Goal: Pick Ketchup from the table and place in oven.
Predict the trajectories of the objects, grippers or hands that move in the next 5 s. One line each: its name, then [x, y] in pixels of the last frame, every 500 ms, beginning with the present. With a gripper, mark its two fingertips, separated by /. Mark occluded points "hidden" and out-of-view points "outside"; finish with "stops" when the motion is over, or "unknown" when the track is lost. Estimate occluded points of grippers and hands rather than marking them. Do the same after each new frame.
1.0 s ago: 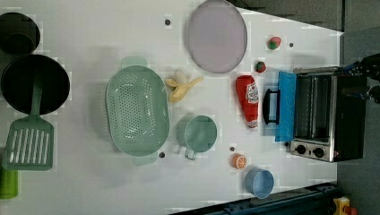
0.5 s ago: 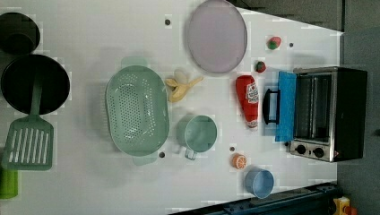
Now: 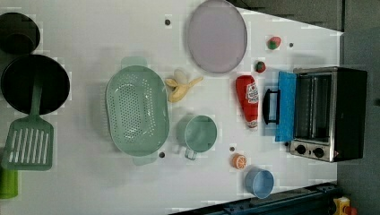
red ketchup bottle: [248, 99] [248, 99] [248, 99] [251, 98] [253, 97] [257, 96] [285, 97] [307, 93] [318, 91] hidden hidden
robot gripper: outside [279, 113]/[300, 113] [259, 104]/[279, 105] [254, 103]/[273, 103] [249, 103]/[267, 101] [246, 102]/[263, 100] [274, 102]/[291, 99] [294, 98]/[311, 93] [305, 98]/[320, 93] [305, 101]/[318, 95] [302, 98]/[318, 91]

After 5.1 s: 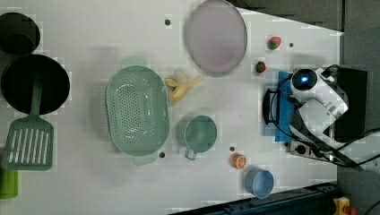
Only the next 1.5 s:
robot gripper: [301, 97]/[318, 90] [278, 91]/[298, 77] [322, 86]/[308, 65] outside

